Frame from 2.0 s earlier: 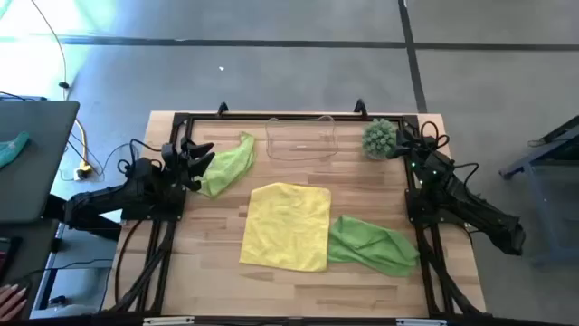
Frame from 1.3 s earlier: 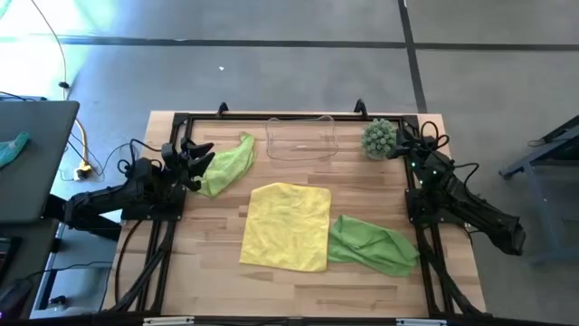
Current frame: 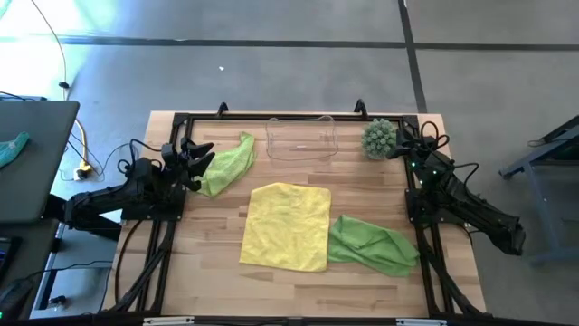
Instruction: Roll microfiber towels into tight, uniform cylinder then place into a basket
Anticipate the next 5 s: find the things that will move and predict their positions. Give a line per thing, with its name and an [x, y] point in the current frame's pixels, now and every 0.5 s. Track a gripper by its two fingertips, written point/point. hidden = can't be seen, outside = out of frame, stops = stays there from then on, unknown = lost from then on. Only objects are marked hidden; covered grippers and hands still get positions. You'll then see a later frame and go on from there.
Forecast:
robot's left gripper: [214, 145]/[215, 153] [214, 145]/[215, 153] [214, 145]/[215, 153] [214, 145]/[215, 153] [214, 145]/[215, 153] [216, 157]/[214, 167] [216, 149]/[217, 160] [253, 159]/[254, 169] [274, 192]/[273, 203] [275, 211]/[275, 221] [274, 208]/[273, 217]

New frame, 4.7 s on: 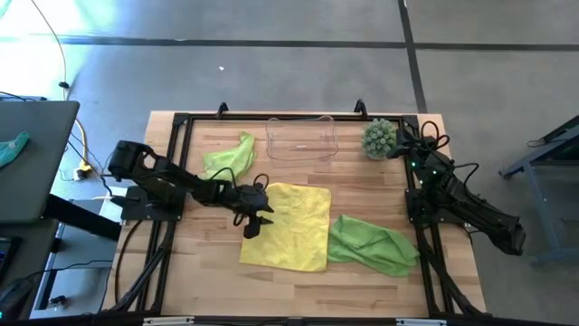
yellow microfiber towel: [287, 226] [288, 220] [286, 210] [286, 208] [286, 208] [286, 208] [286, 208] [289, 206] stops
robot's left gripper: [274, 213]/[273, 223] [274, 202]/[274, 212] [271, 187]/[273, 196] [275, 185]/[278, 194] [290, 183]/[292, 194] [293, 185]/[295, 195] [287, 203]/[287, 213] [281, 219]/[280, 229] [279, 226]/[278, 236] [274, 217]/[273, 227] [272, 220]/[272, 230]
robot's right gripper: [397, 129]/[402, 129] [396, 125]/[399, 125] [387, 130]/[390, 127] [376, 125]/[378, 121] [340, 153]/[342, 148] [326, 188]/[327, 183] [320, 206]/[322, 201] [324, 204]/[327, 199] [326, 190]/[329, 185] [323, 227]/[325, 222] [351, 268]/[352, 263]

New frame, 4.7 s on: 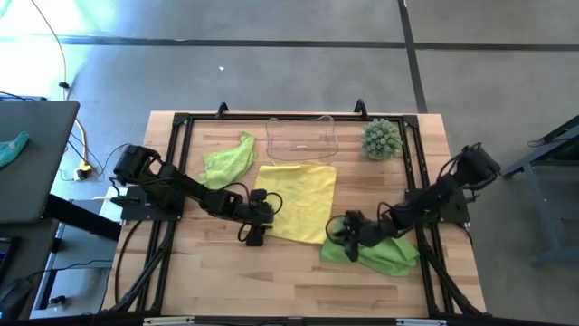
yellow microfiber towel: [292, 203] [291, 206] [290, 209] [289, 212] [293, 222] [295, 226] stops
green microfiber towel: [370, 246] [376, 254] [381, 262] [387, 270] stops
robot's left gripper: [273, 216]/[272, 227] [272, 226]/[272, 236] [279, 240]/[277, 250] [275, 198]/[278, 207] [272, 215]/[276, 223] [280, 203]/[282, 212] [265, 212]/[267, 221] [287, 212]/[289, 221] [277, 215]/[277, 225] [290, 222]/[288, 233] [283, 218]/[281, 229]
robot's right gripper: [332, 242]/[334, 237] [366, 286]/[367, 281] [354, 277]/[352, 271] [326, 220]/[328, 213] [326, 227]/[327, 221] [327, 226]/[327, 219] [329, 226]/[330, 220] [324, 226]/[324, 220] stops

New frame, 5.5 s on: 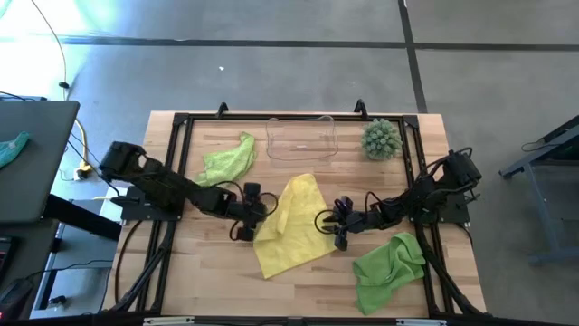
robot's left gripper: [264, 207]/[263, 217] [278, 215]/[277, 226] [282, 223]/[279, 233] [283, 220]/[282, 224] [278, 216]/[278, 216] [251, 194]/[251, 194] [248, 198]/[248, 200] [228, 187]/[229, 194] [267, 215]/[270, 220] [265, 222]/[267, 228] [267, 204]/[269, 210]
robot's right gripper: [324, 228]/[325, 222] [324, 227]/[325, 221] [324, 227]/[325, 221] [324, 227]/[325, 221] [324, 227]/[325, 221] [324, 227]/[325, 221] [322, 217]/[324, 211] [323, 215]/[324, 210] [320, 194]/[320, 187] [323, 199]/[322, 192] [329, 214]/[328, 207]

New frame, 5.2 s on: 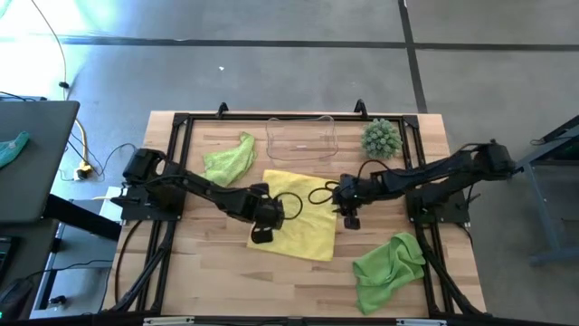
robot's left gripper: [270, 211]/[271, 218] [243, 225]/[242, 230] [247, 226]/[247, 229] [248, 233]/[245, 242] [247, 232]/[242, 240] [249, 237]/[244, 244] [252, 241]/[248, 246] [251, 246]/[251, 247] [251, 247]/[251, 247] [249, 257]/[249, 257] [260, 238]/[260, 238]
robot's right gripper: [331, 212]/[331, 205] [331, 219]/[333, 212] [331, 214]/[333, 207] [320, 239]/[321, 228] [313, 267]/[312, 257] [321, 266]/[322, 257] [323, 269]/[324, 260] [323, 268]/[324, 258] [325, 265]/[327, 257] [326, 263]/[326, 263] [327, 244]/[327, 243]

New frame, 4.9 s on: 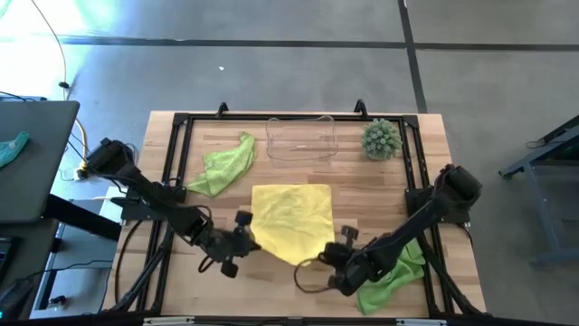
yellow microfiber towel: [292, 222] [291, 211] [291, 206] [290, 204] [290, 203] [291, 200] [292, 199] [292, 200] [292, 202] [293, 210] [293, 214]
robot's left gripper: [261, 248]/[261, 248] [258, 209]/[258, 209] [260, 194]/[260, 194] [264, 191]/[264, 191] [265, 187]/[265, 187] [263, 183]/[264, 183] [262, 183]/[262, 183] [262, 184]/[262, 185] [259, 179]/[261, 185] [262, 215]/[263, 220] [283, 236]/[282, 240]
robot's right gripper: [326, 253]/[326, 253] [325, 212]/[325, 212] [329, 196]/[329, 196] [324, 190]/[324, 190] [324, 186]/[324, 186] [324, 180]/[324, 180] [321, 180]/[322, 177] [317, 191]/[323, 184] [317, 207]/[322, 202] [324, 192]/[329, 186] [308, 182]/[314, 176]

